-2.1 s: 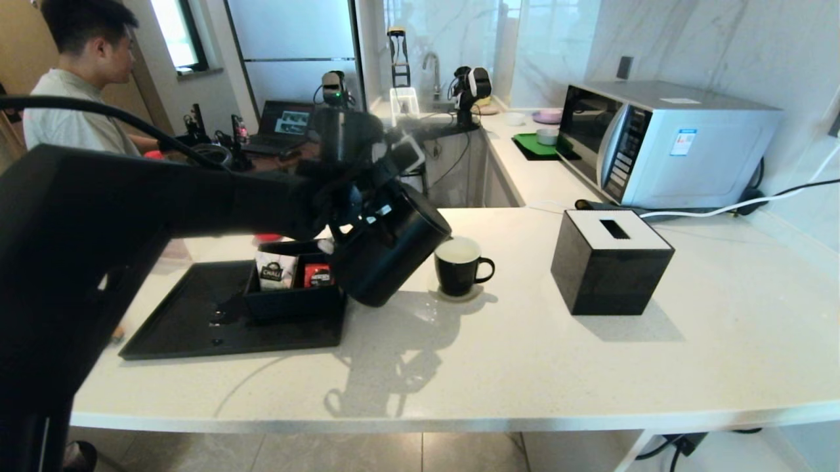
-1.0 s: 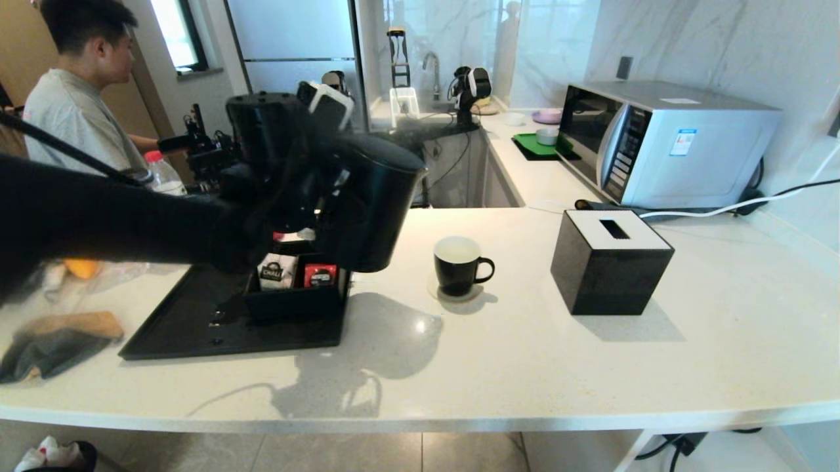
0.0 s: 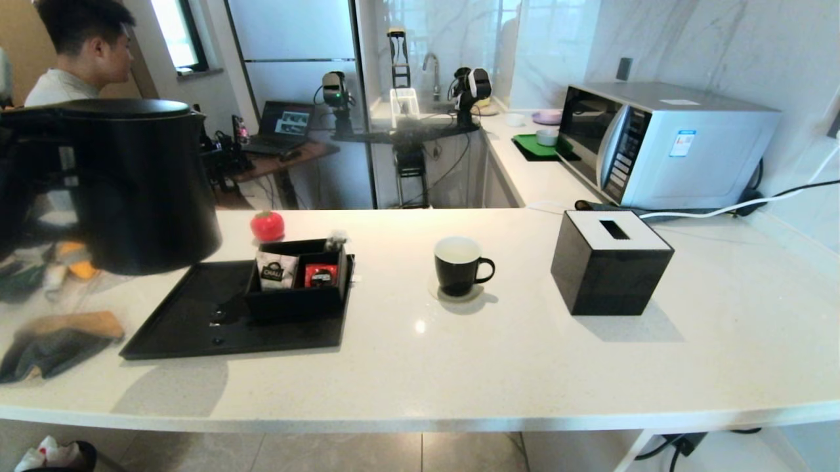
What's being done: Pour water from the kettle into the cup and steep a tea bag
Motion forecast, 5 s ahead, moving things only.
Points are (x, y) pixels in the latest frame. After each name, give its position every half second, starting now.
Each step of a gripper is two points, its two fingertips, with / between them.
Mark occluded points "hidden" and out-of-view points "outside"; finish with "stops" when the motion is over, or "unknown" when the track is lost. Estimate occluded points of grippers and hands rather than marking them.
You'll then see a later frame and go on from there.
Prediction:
black kettle: (126, 186) (102, 232) (96, 245) (134, 271) (161, 269) (172, 268) (181, 266) stops
robot's left gripper: (6, 133)/(41, 134) outside outside (18, 254)/(46, 247) (63, 251)/(87, 246) (94, 255)/(116, 250) (103, 257)/(124, 253) (90, 262)/(135, 252) (79, 272)/(144, 258) (70, 286)/(145, 268) (55, 308)/(140, 287)

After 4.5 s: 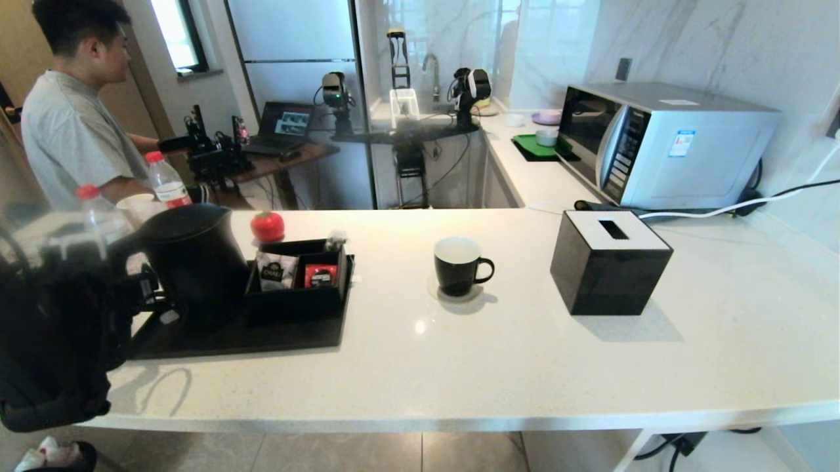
robot's left gripper: (71, 284)/(145, 267) (57, 306)/(142, 286) (43, 317)/(112, 299) (91, 297)/(93, 297) (177, 275)/(179, 275) (232, 260)/(234, 261) (246, 246)/(248, 246) (252, 239)/(254, 239) (270, 229)/(272, 229) (257, 246)/(296, 251) (280, 237)/(331, 242)

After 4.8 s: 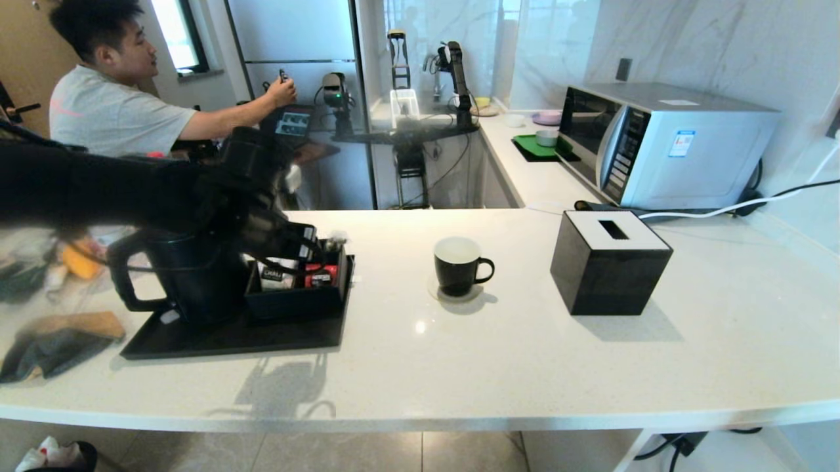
robot's left gripper: (269, 244)/(317, 250) (298, 227)/(349, 230) (307, 230)/(357, 232) (309, 230)/(359, 232) (314, 228)/(362, 230) (317, 224)/(365, 228) (321, 228)/(367, 233) (330, 230)/(359, 233) (344, 229)/(345, 229) (340, 224)/(341, 224) (335, 215)/(336, 215)

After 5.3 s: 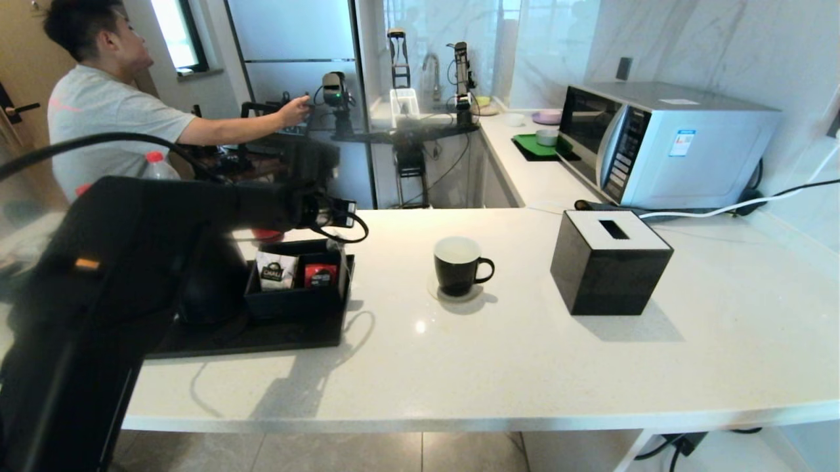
robot's left gripper: (334, 211)/(335, 211) (333, 205)/(334, 205) (320, 204)/(351, 207) (319, 214)/(361, 219) (319, 225)/(365, 231) (318, 229)/(365, 236) (318, 230)/(366, 237) (317, 232)/(364, 239) (333, 229)/(355, 232) (343, 232)/(344, 232) (340, 222)/(341, 222)

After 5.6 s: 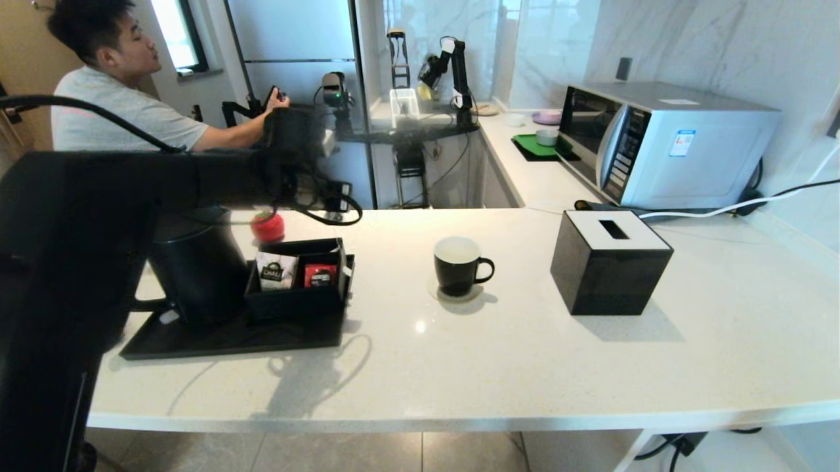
tea bag with string and tag: (333, 214) (329, 196) (320, 185) (323, 173) (336, 164) (344, 162) (361, 160) (373, 159) (385, 159) (390, 156) (391, 153)
robot's left gripper: (334, 198)/(335, 198) (330, 176)/(332, 176) (319, 165)/(321, 165) (322, 151)/(323, 151) (343, 138)/(344, 138) (352, 136)/(354, 136) (367, 128)/(369, 128) (383, 123)/(384, 123) (394, 121)/(396, 121) (401, 119)/(403, 119) (399, 114)/(401, 114)
robot's right gripper: outside outside outside outside outside (715, 249)/(716, 248) (487, 213)/(497, 204) (415, 237)/(445, 214) (374, 233)/(414, 205) (358, 229)/(402, 201) (356, 235)/(400, 206)

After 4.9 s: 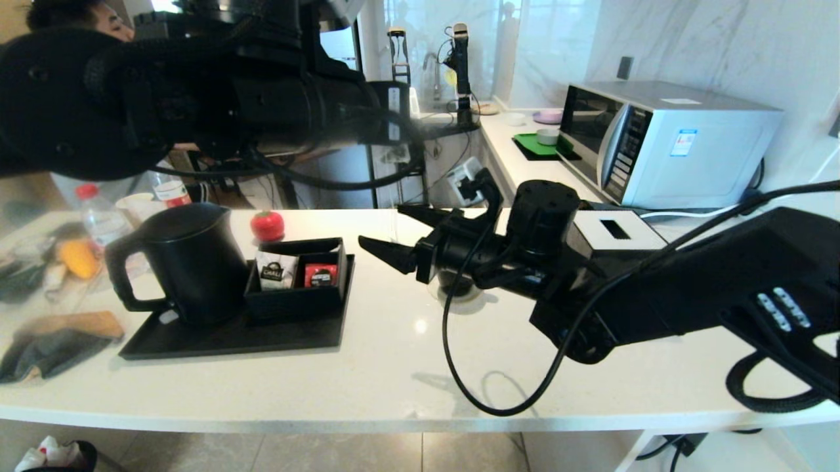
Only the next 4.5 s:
tea bag with string and tag: (391, 153) (390, 152) (390, 152) (391, 152) (391, 153) (387, 159) (378, 189) (383, 198) (391, 204) (398, 211)
robot's left gripper: (399, 114)/(401, 114) (399, 113)/(401, 113) (400, 113)/(402, 113) (400, 114)/(402, 114) (400, 115)/(402, 115) (395, 121)/(397, 121) (389, 154)/(391, 154) (385, 187)/(387, 187) (395, 181)/(397, 181) (403, 178)/(405, 178)
robot's right gripper: (356, 234)/(401, 206) (356, 241)/(400, 212) (358, 247)/(402, 217) (372, 243)/(393, 228) (381, 236)/(382, 236) (378, 237)/(379, 236) (389, 227)/(390, 226) (409, 211)/(409, 211) (418, 185)/(419, 184) (424, 173)/(425, 172)

